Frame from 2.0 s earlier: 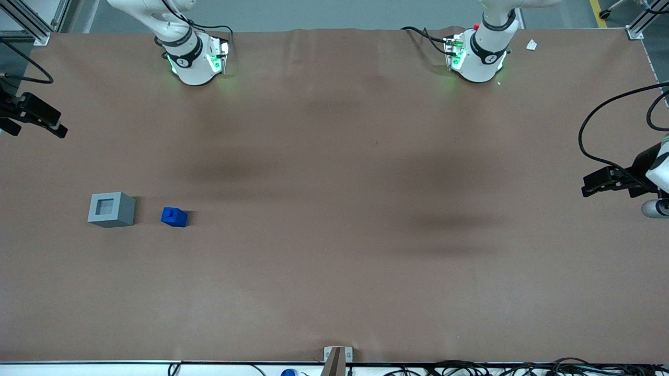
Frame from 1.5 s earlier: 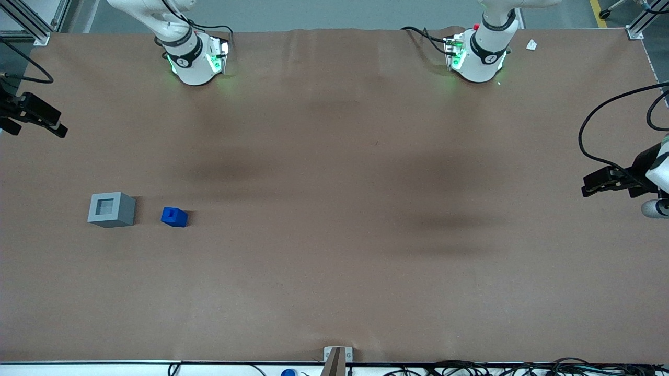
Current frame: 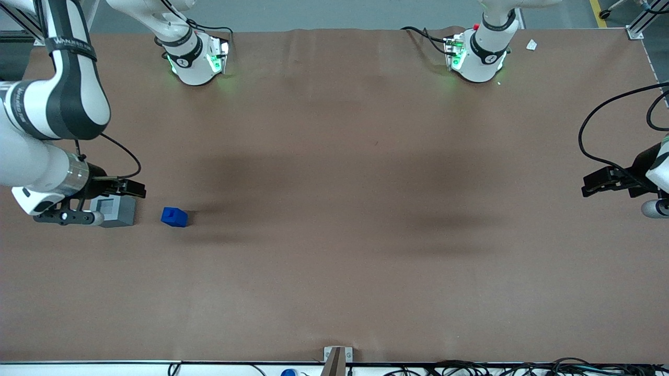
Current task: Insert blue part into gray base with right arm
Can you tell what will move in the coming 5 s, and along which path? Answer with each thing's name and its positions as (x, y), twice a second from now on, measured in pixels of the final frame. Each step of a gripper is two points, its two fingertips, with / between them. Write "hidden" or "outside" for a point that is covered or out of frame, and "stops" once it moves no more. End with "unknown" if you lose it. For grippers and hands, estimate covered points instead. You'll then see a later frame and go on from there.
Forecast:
blue part: (175, 217) (175, 217) (175, 217) (175, 217) (175, 217) (174, 217) (172, 217) (159, 213) (130, 206) (103, 204) (97, 207)
left gripper: (144, 196)/(142, 186) (163, 211)/(162, 201) (177, 219)/(177, 210) (182, 220)/(182, 211) (182, 220)/(182, 211) (180, 220)/(180, 211) (177, 219)/(177, 210) (164, 215)/(163, 206) (134, 207)/(133, 199) (105, 204)/(103, 194) (100, 206)/(98, 196)

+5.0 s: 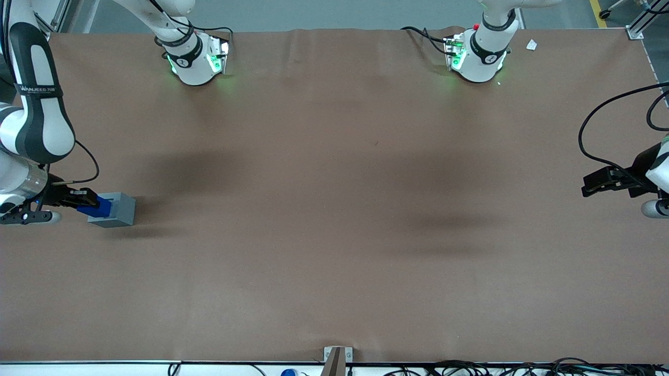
left gripper: (99, 206)/(97, 196) (95, 206)/(93, 196) (97, 204)/(95, 195) (98, 203)/(96, 193) (99, 203)/(97, 194) (100, 203)/(98, 194) (100, 204)/(98, 194) (104, 203)/(102, 193) (105, 202)/(103, 193) (106, 202)/(103, 190) (111, 188)/(108, 173)

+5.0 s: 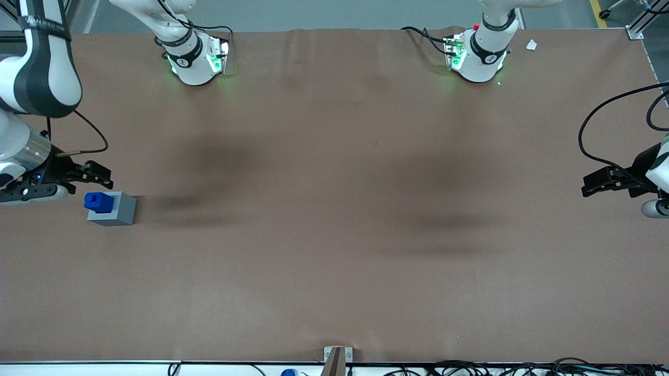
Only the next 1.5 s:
left gripper: (112, 187)/(109, 171) (117, 170)/(114, 152) (90, 144)/(86, 124) (73, 133)/(69, 112)

